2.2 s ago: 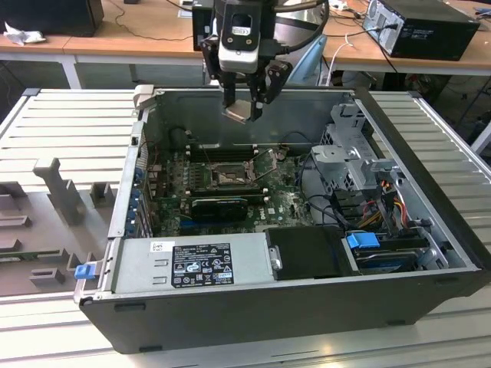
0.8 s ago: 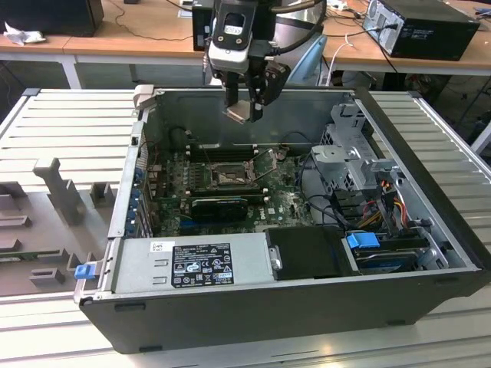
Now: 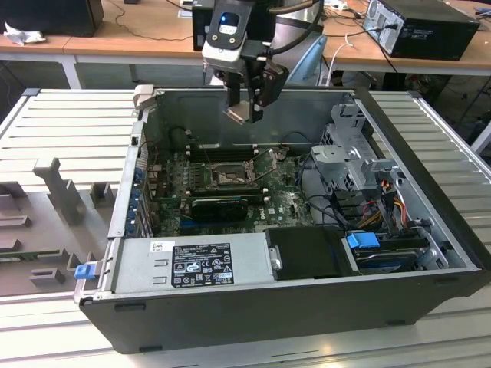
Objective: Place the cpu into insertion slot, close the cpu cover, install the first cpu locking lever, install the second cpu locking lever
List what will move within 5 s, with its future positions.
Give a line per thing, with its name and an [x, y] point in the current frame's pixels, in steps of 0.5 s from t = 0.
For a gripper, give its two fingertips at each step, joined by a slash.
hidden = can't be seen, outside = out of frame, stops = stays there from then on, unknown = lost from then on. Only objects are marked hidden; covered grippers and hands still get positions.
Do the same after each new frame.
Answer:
silver square CPU: [242, 113] [243, 113] [244, 113] [245, 114] [246, 115] [246, 116] [247, 117] [248, 118] [247, 120] [246, 122] [246, 125]
gripper: [254, 122]/[235, 109] [254, 123]/[236, 109] [253, 124]/[238, 110] [253, 125]/[240, 110] [252, 126]/[241, 110] [252, 127]/[242, 111] [251, 127]/[244, 111] [250, 129]/[245, 112] [248, 131]/[244, 114] [248, 133]/[244, 116] [247, 135]/[243, 119]

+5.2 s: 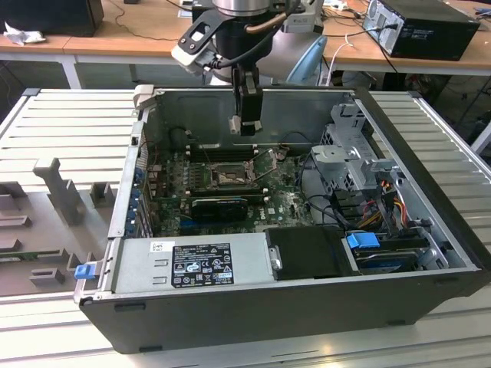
silver square CPU: [245, 126] [245, 128] [244, 131] [243, 135] [243, 138] [242, 142] [241, 146] [240, 153] [239, 158] [239, 162] [238, 166]
gripper: [247, 136]/[243, 120] [247, 138]/[243, 121] [245, 143]/[242, 126] [244, 146]/[242, 130] [244, 149]/[241, 132] [244, 151]/[241, 135] [242, 157]/[240, 140] [241, 164]/[239, 147] [240, 170]/[238, 153] [239, 173]/[238, 157] [239, 178]/[237, 161]

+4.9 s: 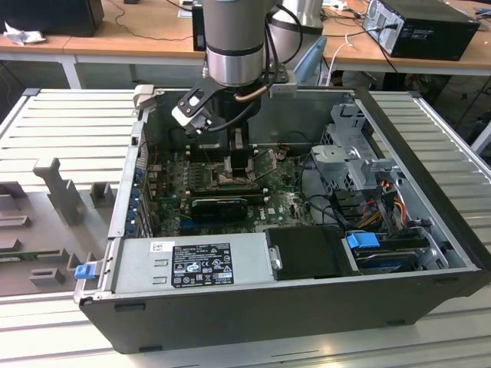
silver square CPU: [239, 166] [238, 167] [238, 168] [237, 168] [235, 169] [232, 170] stops
gripper: [239, 177]/[237, 160] [238, 181]/[237, 165] [237, 179]/[236, 163] [237, 178]/[236, 162] [236, 179]/[234, 163] [233, 180]/[231, 164] [232, 181]/[231, 165] [232, 181]/[231, 165] [231, 183]/[229, 168] stops

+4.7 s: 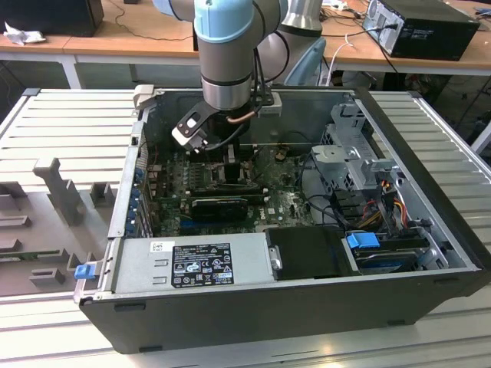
gripper: [232, 185]/[230, 169] [232, 186]/[230, 170] [232, 187]/[230, 169] [232, 187]/[230, 167] [233, 186]/[231, 166] [233, 185]/[231, 165] [233, 184]/[231, 164] [234, 182]/[232, 165] [233, 177]/[233, 171] [233, 174]/[233, 173] [233, 172]/[233, 172]

